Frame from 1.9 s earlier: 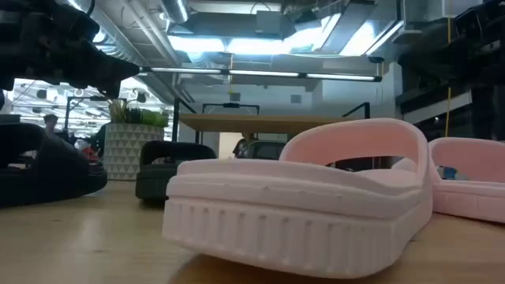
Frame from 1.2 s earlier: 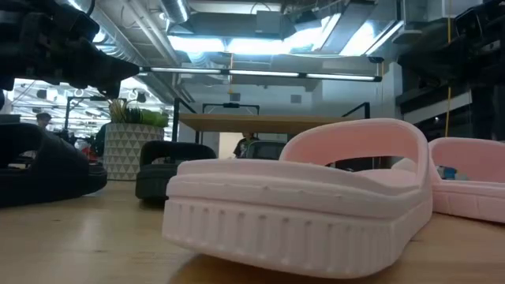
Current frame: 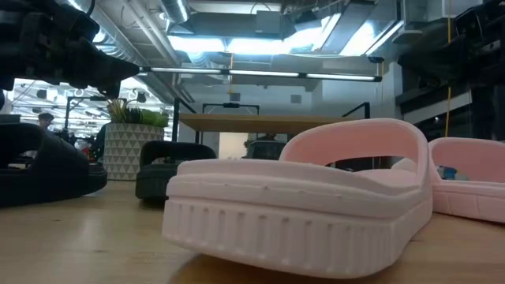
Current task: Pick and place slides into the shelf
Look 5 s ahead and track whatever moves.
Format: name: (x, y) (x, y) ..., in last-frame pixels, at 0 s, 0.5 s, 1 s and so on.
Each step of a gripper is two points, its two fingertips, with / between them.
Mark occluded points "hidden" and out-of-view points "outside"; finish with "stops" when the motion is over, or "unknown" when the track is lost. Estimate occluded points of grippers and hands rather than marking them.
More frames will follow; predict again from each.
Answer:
robot's left gripper: (136, 69)/(136, 69) (136, 69)/(136, 69) (136, 69)/(136, 69) (136, 69)/(136, 69) (136, 69)/(136, 69) (136, 69)/(136, 69) (138, 65)/(138, 65) (149, 59)/(149, 59) (161, 55)/(161, 55) (160, 53)/(160, 53) (153, 47)/(153, 47)
robot's right gripper: (396, 57)/(395, 57) (396, 57)/(395, 57) (396, 57)/(395, 58) (396, 56)/(395, 57) (397, 57)/(395, 57) (396, 57)/(395, 58) (396, 61)/(394, 62) (391, 62)/(389, 63) (387, 47)/(385, 48) (386, 42)/(385, 44) (390, 48)/(388, 48)

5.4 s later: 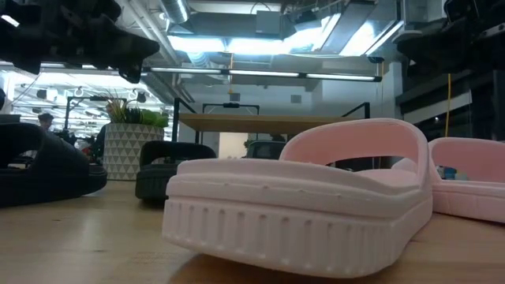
robot's left gripper: (156, 44)/(156, 44) (160, 27)/(160, 27) (146, 30)/(146, 30) (147, 29)/(147, 29) (147, 32)/(147, 32) (147, 32)/(147, 32) (147, 32)/(147, 32) (147, 33)/(147, 33) (146, 37)/(146, 37) stops
robot's right gripper: (396, 42)/(395, 42) (405, 25)/(404, 25) (419, 25)/(419, 25) outside (429, 31)/(429, 31) (482, 65)/(476, 67) (468, 98)/(454, 96) (488, 133)/(458, 122) (467, 142)/(444, 130) (472, 146)/(448, 134) (476, 159)/(452, 145)

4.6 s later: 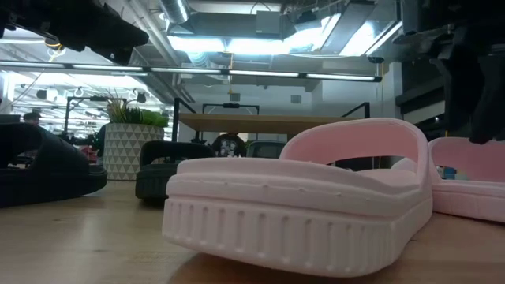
pink slide sandal: (471, 178) (469, 179) (467, 180) (466, 180) (463, 172) (453, 130) (441, 95) (415, 57) (399, 48) (383, 34) (362, 23)
pink slide sandal: (308, 200) (308, 198) (308, 195) (309, 194) (304, 203) (296, 201) stops
robot's right gripper: (473, 148)/(448, 136) (474, 158)/(452, 146) (449, 156)/(439, 148) (444, 152)/(442, 151) (443, 145)/(442, 144) (433, 99)/(433, 99) (426, 71)/(426, 71) (383, 38)/(383, 38) (365, 44)/(365, 44) (363, 20)/(363, 20) (349, 14)/(349, 14)

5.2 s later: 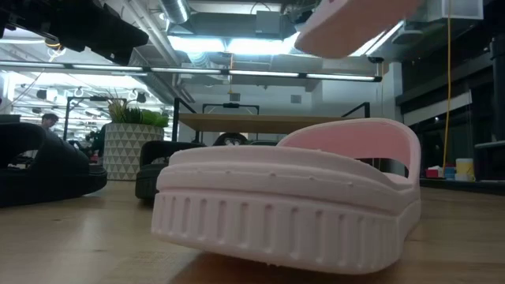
pink slide sandal: (353, 20) (348, 27) (343, 34) (338, 45) (332, 55) (329, 65) (330, 73) (331, 80) (329, 80) (329, 84) (330, 94)
robot's left gripper: (146, 39)/(146, 39) (146, 39)/(146, 39) (146, 39)/(146, 39) (146, 38)/(146, 38) (153, 43)/(153, 43) stops
robot's right gripper: (342, 2)/(342, 2) (338, 12)/(338, 12) (336, 23)/(336, 22) (327, 33)/(327, 32) (324, 37)/(324, 36) (320, 53)/(320, 52) (320, 61)/(320, 61) (323, 66)/(323, 66) (322, 67)/(322, 67) (321, 67)/(321, 67) (322, 85)/(322, 84)

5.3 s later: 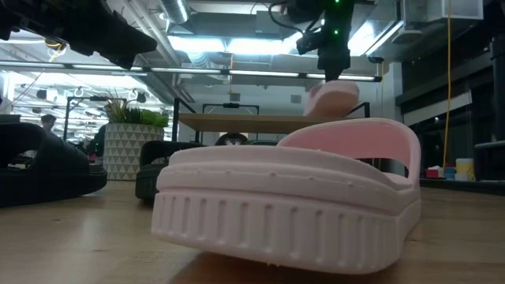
pink slide sandal: (331, 99) (335, 99) (334, 99) (334, 100) (334, 103) (334, 103) (334, 103) (334, 105) stops
robot's right gripper: (324, 86)/(324, 86) (326, 87)/(326, 86) (326, 87)/(326, 86) (326, 87)/(326, 87) (324, 96)/(324, 96) (324, 96)/(324, 95) (323, 95)/(323, 95) (324, 95)/(324, 95) (325, 97)/(325, 97) stops

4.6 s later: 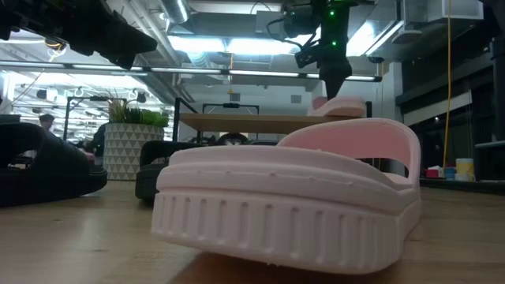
robot's left gripper: (155, 45)/(155, 45) (155, 45)/(155, 45) (155, 45)/(155, 45) (155, 45)/(155, 45) (146, 51)/(146, 51) (139, 45)/(139, 45) (139, 42)/(139, 42) (117, 26)/(117, 26) (115, 23)/(115, 23) (104, 24)/(104, 24) (101, 23)/(101, 23)
robot's right gripper: (326, 100)/(326, 97) (324, 96)/(324, 92) (330, 83)/(331, 80) (326, 79)/(328, 76) (318, 58)/(321, 53) (345, 47)/(345, 46) (361, 24)/(354, 36) outside/(381, 16) outside outside outside/(359, 24)

